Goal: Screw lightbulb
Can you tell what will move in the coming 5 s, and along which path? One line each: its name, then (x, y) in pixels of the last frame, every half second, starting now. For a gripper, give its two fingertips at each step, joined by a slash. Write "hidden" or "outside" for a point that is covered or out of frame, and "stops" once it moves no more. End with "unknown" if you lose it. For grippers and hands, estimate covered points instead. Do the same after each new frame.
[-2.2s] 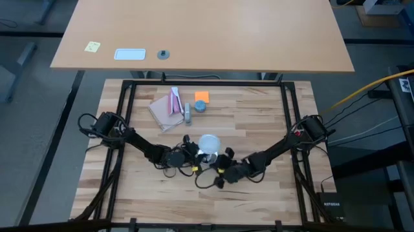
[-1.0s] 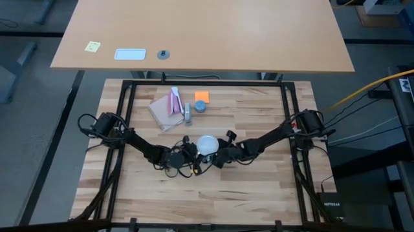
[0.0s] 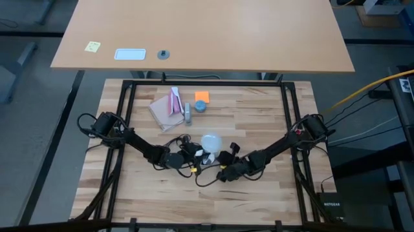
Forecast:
white light bulb: (210, 144) (207, 150) (207, 149) (209, 149) (207, 150) (204, 153) stops
black power cord: (178, 146) (177, 146) (177, 146) (177, 146) (177, 146) (177, 146) (177, 146) (178, 146) (183, 140) (185, 137) (186, 137)
robot's right gripper: (216, 159)/(216, 159) (217, 148)/(217, 148) (213, 158)/(213, 158) (205, 166)/(205, 166) (210, 162)/(210, 162) (211, 162)/(211, 162) (213, 159)/(214, 158) (216, 149)/(217, 149) (213, 163)/(213, 163) (211, 164)/(211, 163) (215, 148)/(215, 148)

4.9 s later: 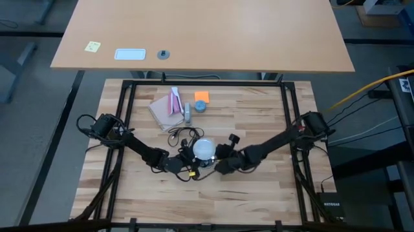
white light bulb: (204, 150) (203, 151) (204, 148) (205, 146) (205, 146) (206, 140) (205, 133) (203, 124) (207, 126) (210, 129) (212, 134)
round white lamp socket: (205, 159) (204, 159) (198, 158) (196, 157) (195, 157) (198, 158) (204, 161) stops
robot's left gripper: (206, 153)/(208, 158) (205, 153)/(207, 158) (206, 154)/(208, 159) (205, 151)/(208, 155) (207, 146)/(209, 151) (208, 140)/(211, 144) (209, 133)/(212, 138) (202, 129)/(205, 132) (198, 130)/(203, 133) (202, 128)/(206, 132) (195, 158)/(197, 164)
robot's right gripper: (217, 148)/(217, 148) (212, 153)/(212, 152) (210, 161)/(210, 161) (203, 171)/(204, 170) (204, 169)/(204, 169) (212, 155)/(212, 154) (215, 151)/(215, 150) (215, 151)/(215, 151) (215, 151)/(215, 151) (216, 156)/(216, 155) (213, 156)/(214, 156)

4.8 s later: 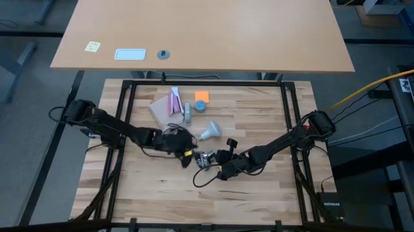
white light bulb: (211, 131) (213, 137) (213, 144) (213, 144) (213, 143) (214, 141) (214, 136) (214, 134) (214, 136) (213, 140) (213, 144)
black power cord: (180, 137) (180, 137) (180, 136) (181, 135) (182, 135) (182, 134) (180, 136) (178, 142) (176, 147) stops
robot's left gripper: (198, 147)/(200, 153) (196, 159)/(199, 165) (203, 156)/(206, 160) (203, 158)/(206, 162) (201, 159)/(205, 163) (202, 157)/(205, 161) (198, 159)/(202, 163) (197, 165)/(200, 169) (194, 172)/(195, 177) (181, 138)/(178, 144) (158, 129)/(154, 138)
robot's right gripper: (215, 156)/(215, 156) (211, 157)/(211, 156) (206, 159)/(206, 159) (210, 156)/(210, 156) (215, 153)/(215, 153) (205, 158)/(206, 157) (205, 165)/(205, 165) (204, 159)/(204, 159) (207, 153)/(207, 153) (227, 137)/(227, 136) (234, 132)/(234, 132)

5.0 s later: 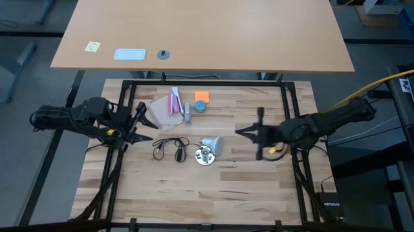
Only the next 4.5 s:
robot's left gripper: (158, 129)/(154, 138) (167, 139)/(164, 147) (167, 138)/(164, 146) (168, 142)/(166, 149) (164, 147)/(162, 154) (162, 140)/(159, 148) stops
robot's right gripper: (234, 132)/(234, 132) (261, 118)/(261, 118) (248, 135)/(248, 134) (249, 136)/(249, 136) (250, 139)/(250, 139) (257, 122)/(257, 122) (261, 112)/(261, 112) stops

